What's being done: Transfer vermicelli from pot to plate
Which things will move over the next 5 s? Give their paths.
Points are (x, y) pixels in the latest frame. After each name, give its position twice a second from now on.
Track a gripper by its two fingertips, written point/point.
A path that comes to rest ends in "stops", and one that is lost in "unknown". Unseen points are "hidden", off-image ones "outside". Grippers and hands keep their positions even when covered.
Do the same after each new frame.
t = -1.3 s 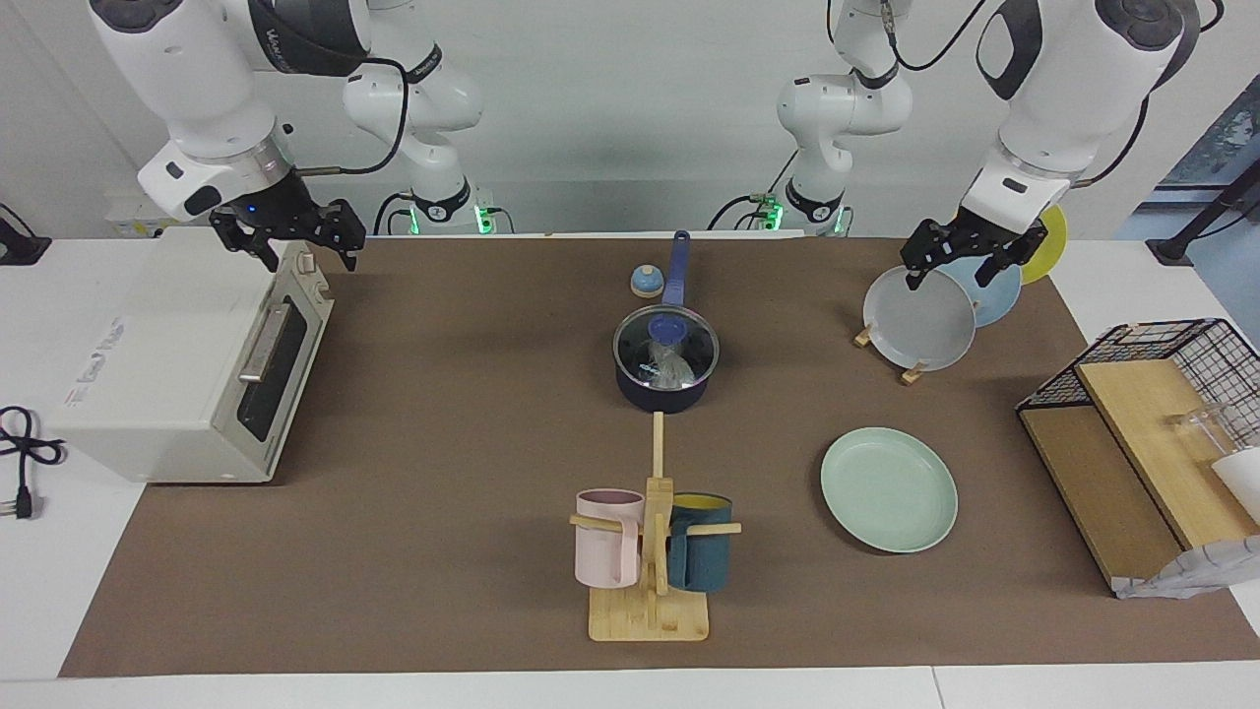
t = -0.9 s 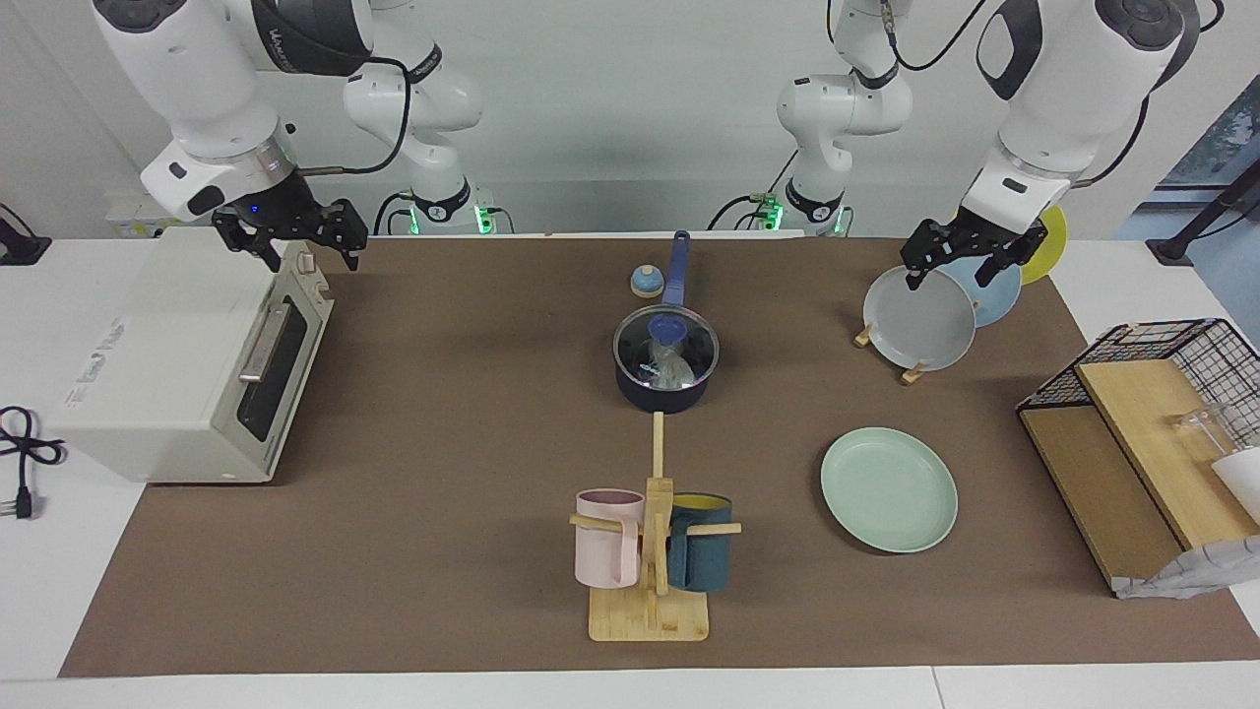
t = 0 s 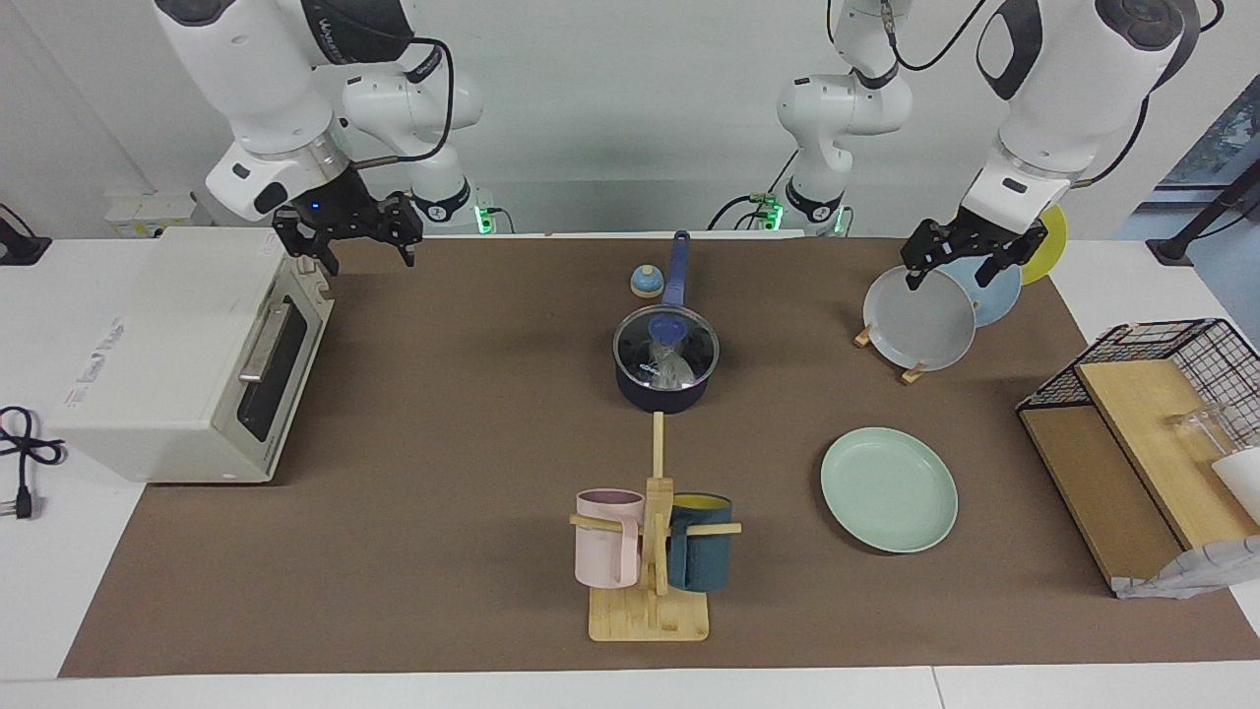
glass lid with blue knob: (665, 347) (665, 347) (665, 347) (665, 347) (665, 347) (665, 347) (656, 350) (593, 372) (503, 400) (464, 410) (450, 414)
robot's left gripper: (916, 286)/(981, 281) (916, 286)/(981, 281) (916, 286)/(981, 281) (916, 286)/(981, 281) (916, 286)/(981, 281) (916, 286)/(981, 281) (916, 286)/(981, 281) (914, 287)/(978, 282) (747, 319)/(807, 314) (652, 373)/(704, 368) (639, 375)/(689, 371)
robot's right gripper: (339, 270)/(408, 262) (451, 278)/(519, 273) (609, 308)/(670, 307) (639, 319)/(696, 318) (639, 328)/(693, 327) (647, 331)/(686, 330) (647, 332)/(684, 330) (570, 352)/(611, 349) (467, 382)/(510, 375) (445, 394)/(486, 386) (427, 397)/(466, 389)

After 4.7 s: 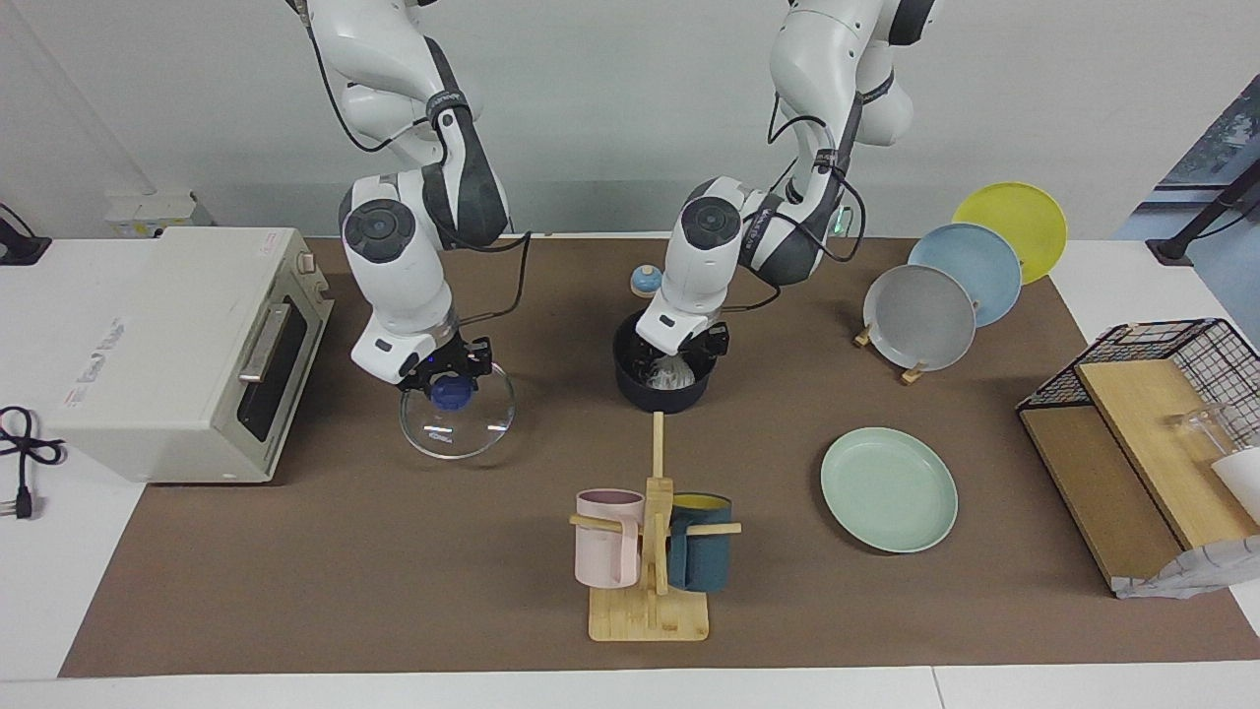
glass lid with blue knob: (457, 410) (446, 417) (433, 421) stops
white vermicelli bundle: (667, 364) (667, 364) (665, 366) (768, 359) (870, 373) (911, 443) (892, 481) stops
robot's left gripper: (647, 374)/(698, 369) (638, 376)/(688, 371) (656, 376)/(668, 375) (713, 335)/(725, 333) (885, 371)/(897, 368) (907, 454)/(918, 452) (893, 481)/(904, 480) (887, 477)/(925, 475) (927, 334)/(991, 332) (907, 287)/(968, 284) (909, 271)/(971, 267)
robot's right gripper: (434, 395)/(473, 387) (425, 401)/(464, 393) (410, 408)/(449, 401) (413, 409)/(450, 401) (398, 407)/(453, 396) (369, 368)/(431, 358) (300, 282)/(370, 276) (294, 279)/(364, 274) stops

